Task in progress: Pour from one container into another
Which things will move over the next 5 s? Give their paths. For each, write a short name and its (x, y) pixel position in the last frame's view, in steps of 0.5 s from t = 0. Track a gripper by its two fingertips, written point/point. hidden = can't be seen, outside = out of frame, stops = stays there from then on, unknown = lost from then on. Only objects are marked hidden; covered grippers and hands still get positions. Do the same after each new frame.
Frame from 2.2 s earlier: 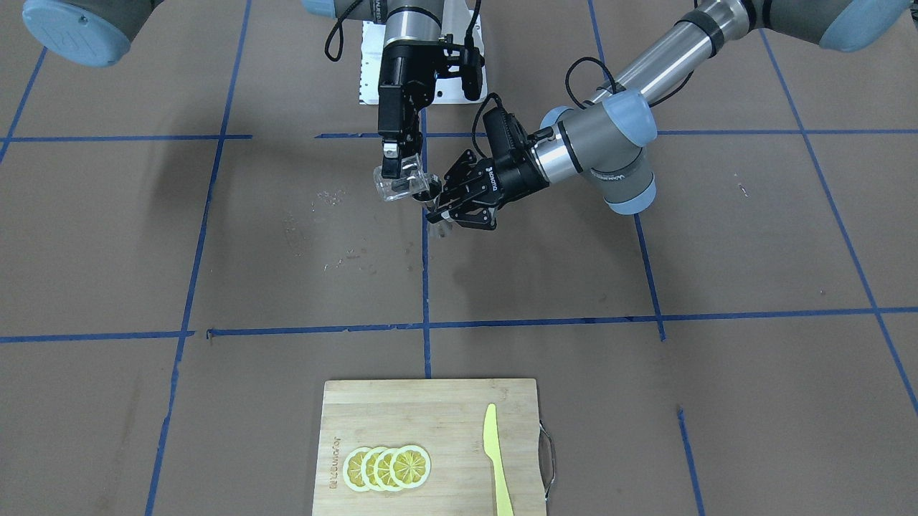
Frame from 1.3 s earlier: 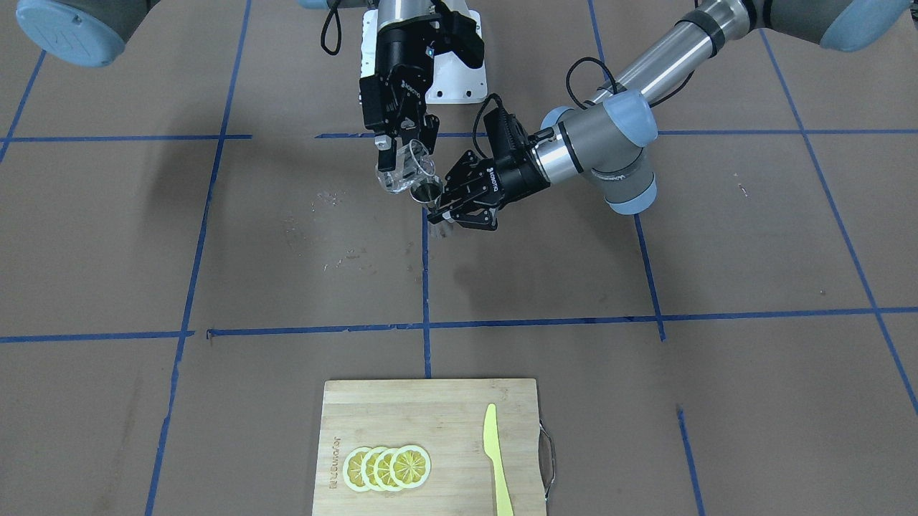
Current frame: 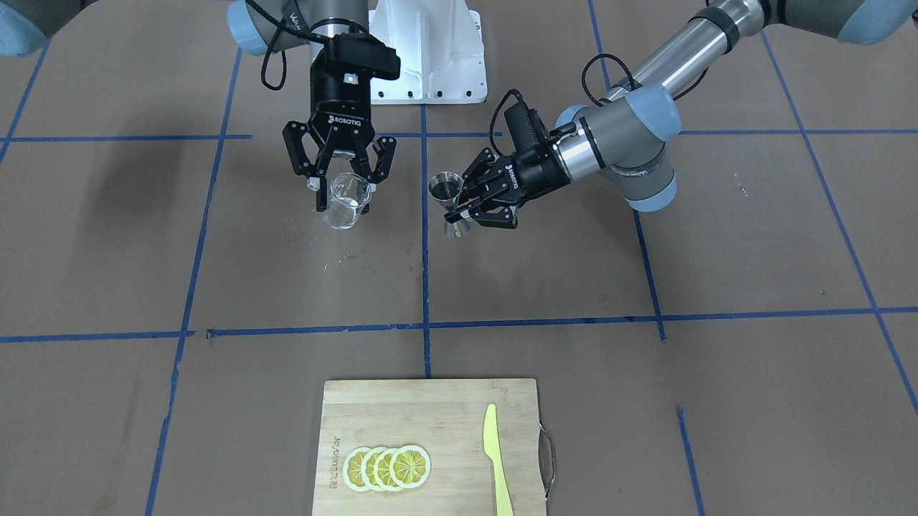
steel jigger: (449, 202) (528, 204) (607, 205) (680, 175) (685, 162) (690, 150) (693, 143) (692, 147) (690, 150) stops
robot's left gripper: (445, 219)/(443, 208) (500, 224)/(496, 213) (600, 223)/(594, 213) (682, 187)/(673, 178) (717, 162)/(708, 153) (692, 160)/(684, 151) (680, 159)/(671, 151) (697, 161)/(686, 156) (693, 164)/(682, 160) (686, 163)/(676, 159) (678, 162)/(667, 158)

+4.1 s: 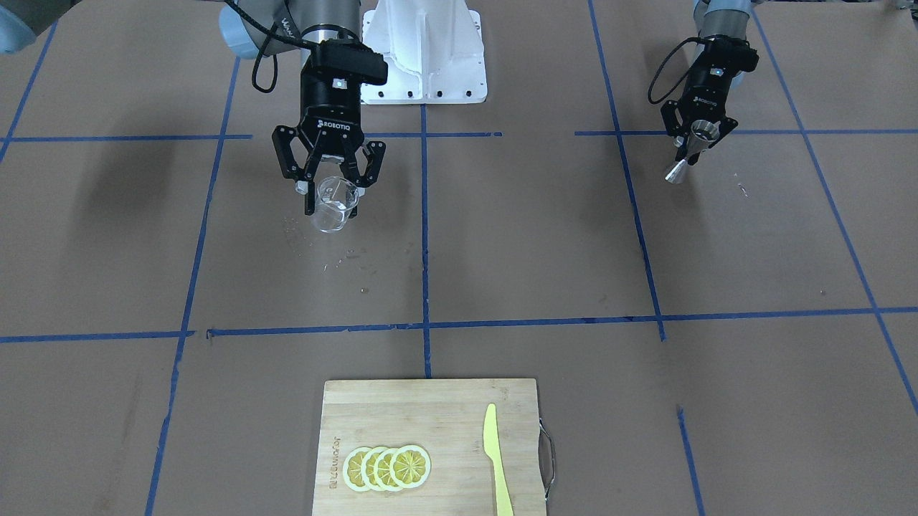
steel jigger: (690, 151) (688, 152) (686, 153) (685, 156) (688, 167) (680, 171) (672, 176) (668, 180) (668, 183) stops
robot's left gripper: (691, 164)/(680, 161) (685, 162)/(674, 159) (678, 163)/(667, 159) (684, 170)/(673, 165) (686, 182)/(675, 177) (680, 190)/(669, 186) (671, 192)/(660, 187) (663, 194)/(653, 189) (663, 197)/(653, 192) (664, 199)/(655, 194) (671, 203)/(661, 198)

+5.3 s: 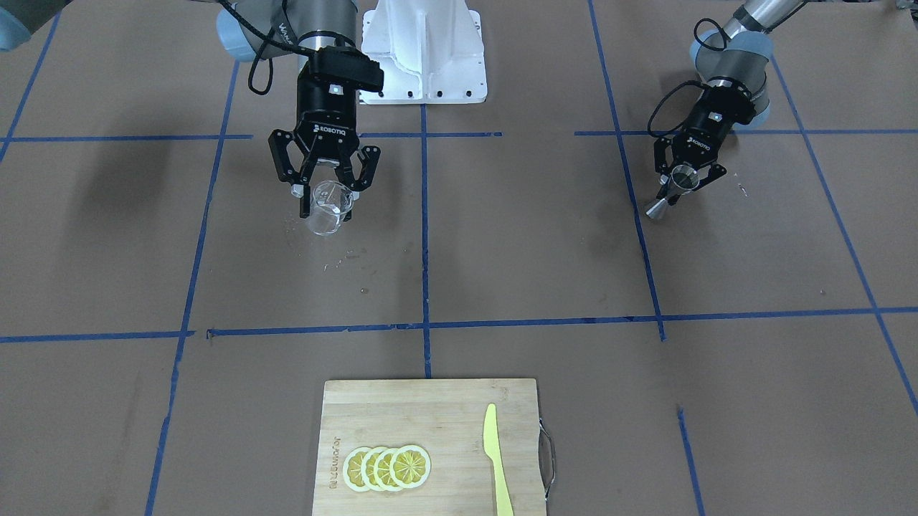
robot's left gripper: (670, 205)/(660, 199) (668, 205)/(658, 200) (665, 206)/(655, 201) (662, 207)/(652, 202) (662, 207)/(653, 202) (663, 207)/(652, 202) (662, 207)/(652, 202) (662, 207)/(652, 202) (663, 208)/(651, 202) (665, 209)/(647, 200) (676, 209)/(641, 191)

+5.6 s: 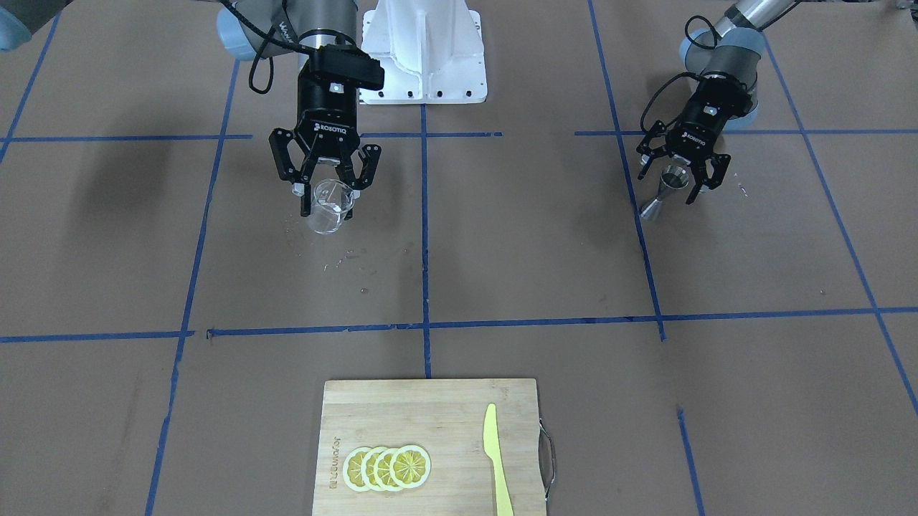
clear glass cup: (330, 206) (332, 206) (333, 205) (334, 205) (334, 204) (334, 203) (335, 203) (335, 202) (327, 204) (309, 207) (261, 217)
robot's left gripper: (687, 203)/(642, 180) (702, 197)/(655, 173) (748, 200)/(697, 174) (814, 232)/(758, 205) (881, 254)/(818, 231) outside/(879, 237) outside/(892, 238) outside/(889, 210) outside outside outside
robot's right gripper: (341, 220)/(304, 217) (342, 220)/(305, 216) (344, 219)/(307, 215) (345, 219)/(308, 215) (344, 218)/(307, 215) (345, 218)/(308, 214) (345, 217)/(308, 213) (345, 217)/(308, 213) (346, 217)/(309, 214) (331, 220)/(294, 218) (268, 224)/(230, 224)

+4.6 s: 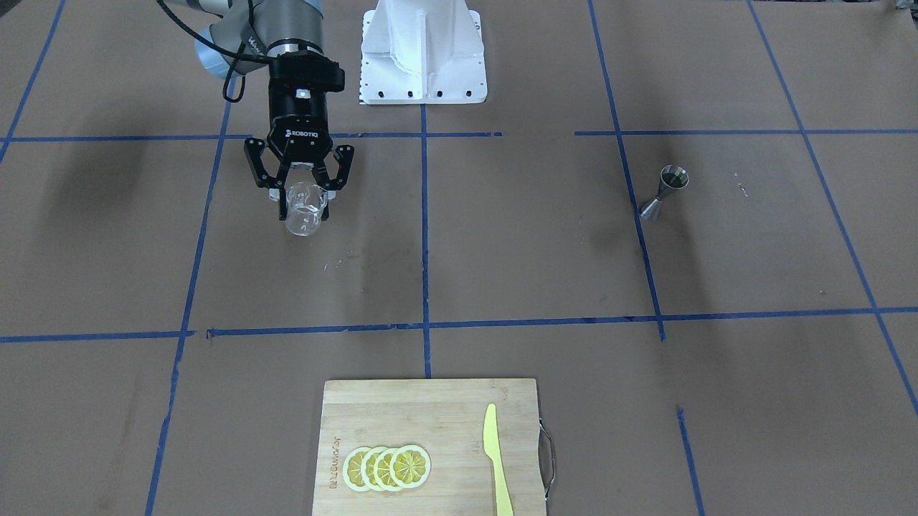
clear glass cup: (304, 208) (246, 220) (191, 232) (192, 234) (190, 234) (185, 230) stops
robot's right gripper: (319, 221)/(281, 220) (250, 224)/(212, 225) (207, 245)/(171, 246) (210, 247)/(176, 248) (199, 247)/(168, 250) (184, 245)/(154, 248) (193, 238)/(164, 240) (196, 235)/(167, 238) (196, 236)/(168, 238) (203, 233)/(161, 237) (209, 229)/(156, 235)

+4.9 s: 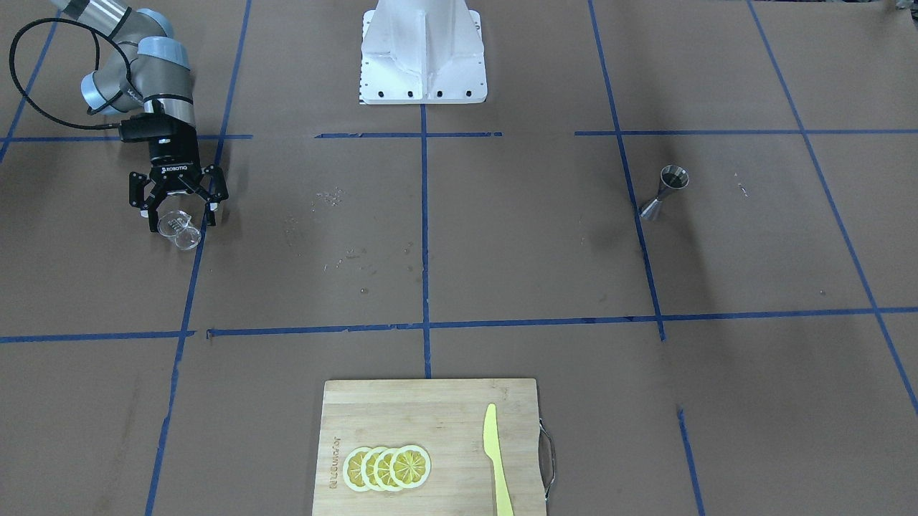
robot's right gripper: (209, 229)/(156, 235) (207, 222)/(152, 228) (198, 231)/(139, 238) (170, 255)/(103, 260) (68, 263)/outside outside outside outside outside outside outside

